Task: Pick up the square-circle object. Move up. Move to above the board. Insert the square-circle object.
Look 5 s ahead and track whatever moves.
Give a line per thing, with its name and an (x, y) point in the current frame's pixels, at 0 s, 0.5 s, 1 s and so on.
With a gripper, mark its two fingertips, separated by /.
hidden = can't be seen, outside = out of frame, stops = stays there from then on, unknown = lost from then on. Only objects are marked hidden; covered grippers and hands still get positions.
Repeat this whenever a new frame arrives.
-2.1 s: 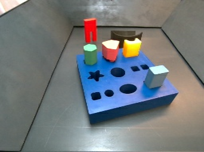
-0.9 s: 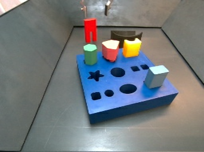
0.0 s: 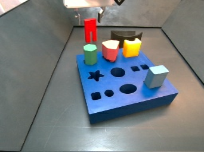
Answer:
red two-legged square-circle peg: (91, 30) (90, 30) (90, 30) (90, 30) (91, 27) (91, 15) (93, 3) hidden hidden hidden hidden
gripper: (99, 23)/(82, 25) (95, 28)/(85, 30) (94, 29)/(86, 29) (94, 29)/(86, 30) (95, 26)/(87, 26) (95, 15)/(87, 16) outside/(90, 0) outside outside outside outside

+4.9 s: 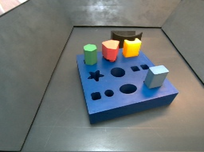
red two-legged square-circle peg: hidden hidden hidden (100, 6) (105, 37) (107, 73) (114, 65) (109, 72) (107, 70) (108, 65) (108, 62)
gripper: outside outside outside outside (112, 40)/(95, 42) (115, 71)/(99, 74) (121, 64)/(106, 67) (117, 70)/(102, 72) (115, 68)/(99, 70) (110, 56)/(93, 58) (116, 63)/(99, 66)

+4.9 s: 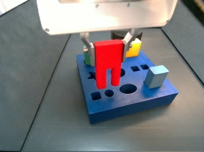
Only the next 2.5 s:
red two-legged square-circle peg: (108, 61) (106, 67) (104, 73) (101, 77) (99, 80) (97, 83)
blue board with shaped holes: (122, 84) (122, 84) (122, 84) (120, 83) (119, 83) (118, 83)
light blue rectangular block: (156, 76) (156, 76) (156, 76) (155, 76) (153, 76) (151, 76)
gripper: (117, 61)/(100, 64) (114, 71)/(98, 73) (113, 73)/(97, 75) (109, 77)/(94, 79) (108, 76)/(93, 79) (106, 83)/(92, 87)

